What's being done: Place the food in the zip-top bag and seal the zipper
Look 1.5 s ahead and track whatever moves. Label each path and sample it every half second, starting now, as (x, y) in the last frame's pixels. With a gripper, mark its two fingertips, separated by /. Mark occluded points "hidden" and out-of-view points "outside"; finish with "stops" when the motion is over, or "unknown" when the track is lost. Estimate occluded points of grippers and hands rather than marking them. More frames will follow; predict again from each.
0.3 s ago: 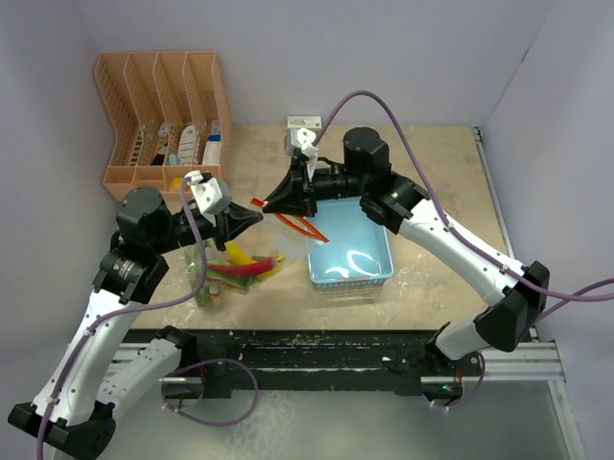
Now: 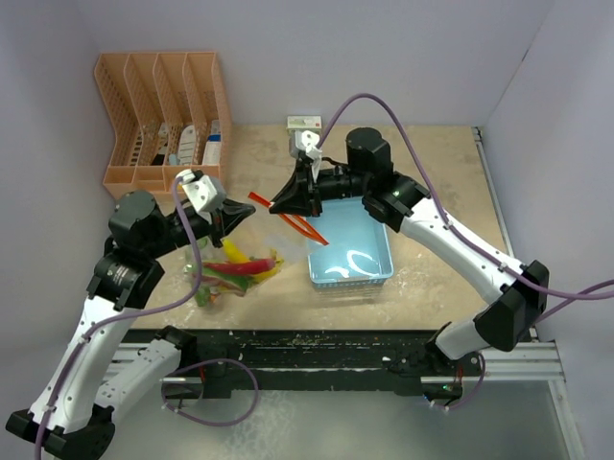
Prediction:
clear zip-top bag of food with red zipper: (248, 253) (237, 241) (230, 237) (226, 238)
robot's left gripper: (254, 206)/(254, 206) (230, 187)/(230, 187) (213, 177)/(213, 177) (215, 170)/(215, 170)
robot's right gripper: (270, 207)/(270, 205) (289, 213)/(289, 211) (300, 208)/(301, 207) (302, 205)/(320, 180)

